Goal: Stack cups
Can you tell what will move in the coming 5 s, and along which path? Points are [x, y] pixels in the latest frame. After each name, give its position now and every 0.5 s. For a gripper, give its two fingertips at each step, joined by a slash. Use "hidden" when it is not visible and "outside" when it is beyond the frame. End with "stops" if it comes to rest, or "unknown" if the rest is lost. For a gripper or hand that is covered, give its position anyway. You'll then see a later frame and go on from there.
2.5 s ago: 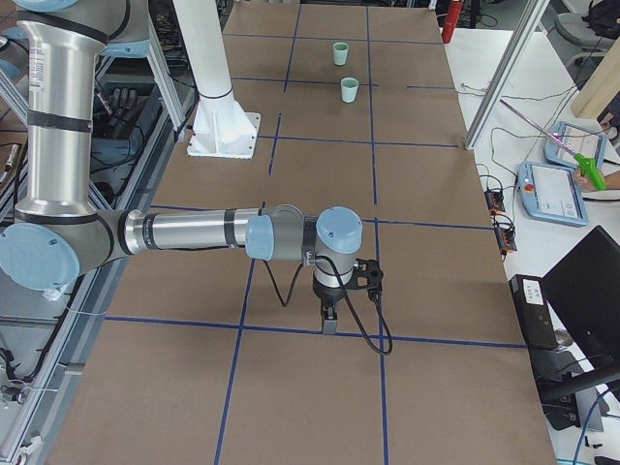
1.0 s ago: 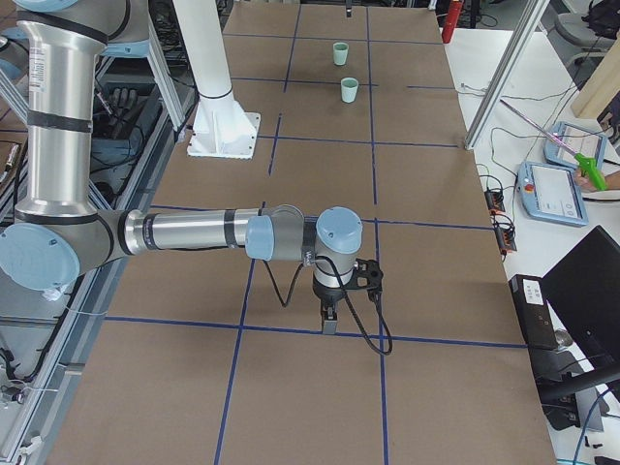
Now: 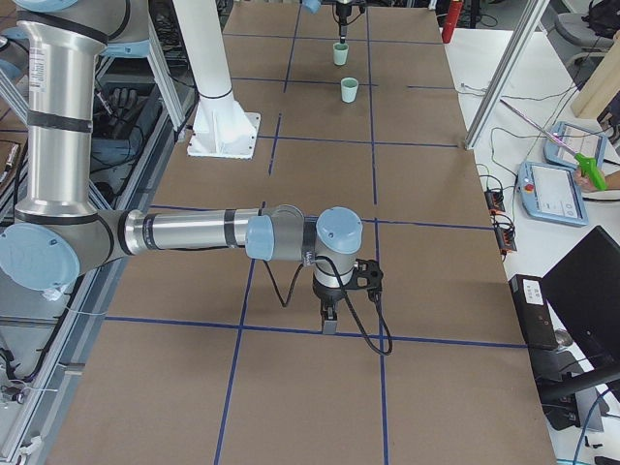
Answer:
mint green cup: [340, 53] [340, 53] [341, 53] [348, 53] [355, 53] [355, 61] [352, 69] [351, 71] [351, 72] [350, 80] [350, 87]
right gripper: [342, 45]/[342, 39] [341, 47]/[341, 43] [342, 49]/[341, 46] [347, 48]/[346, 46] [353, 47]/[350, 45] [352, 55]/[349, 53] [349, 64]/[347, 62] [348, 65]/[346, 63] [348, 66]/[346, 64] [350, 67]/[344, 62] [352, 67]/[343, 60]

